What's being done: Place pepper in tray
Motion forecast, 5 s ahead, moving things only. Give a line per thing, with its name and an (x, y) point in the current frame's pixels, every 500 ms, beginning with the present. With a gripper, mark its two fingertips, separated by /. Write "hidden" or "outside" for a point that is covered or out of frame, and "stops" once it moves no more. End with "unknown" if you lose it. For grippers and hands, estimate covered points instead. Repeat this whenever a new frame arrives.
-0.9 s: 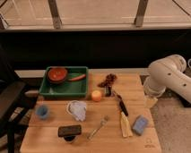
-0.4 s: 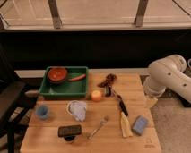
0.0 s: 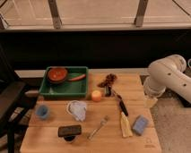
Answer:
robot's right gripper: (147, 108)/(142, 91) (147, 108)/(142, 91) (147, 108)/(142, 91) (145, 107)/(141, 89) (131, 98)/(127, 81) (116, 89)/(110, 73) (102, 83)/(95, 68) (90, 82)/(83, 67) (91, 82)/(83, 67) (86, 79)/(78, 65) (80, 78)/(72, 66)

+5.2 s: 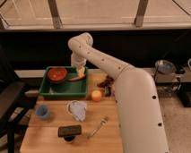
red chili pepper: (77, 78) (77, 78) (77, 78) (77, 78) (77, 78) (77, 78) (76, 80) (76, 77) (75, 68) (73, 68) (74, 74)
robot's right gripper: (81, 78)/(73, 67) (78, 80)/(71, 69) (77, 82)/(70, 71) (78, 83)/(71, 72) (79, 85)/(73, 74) (78, 87)/(74, 78) (77, 83)/(76, 81) (76, 79)/(76, 78) (75, 71)/(74, 69) (75, 72)/(70, 61) (75, 82)/(68, 67)

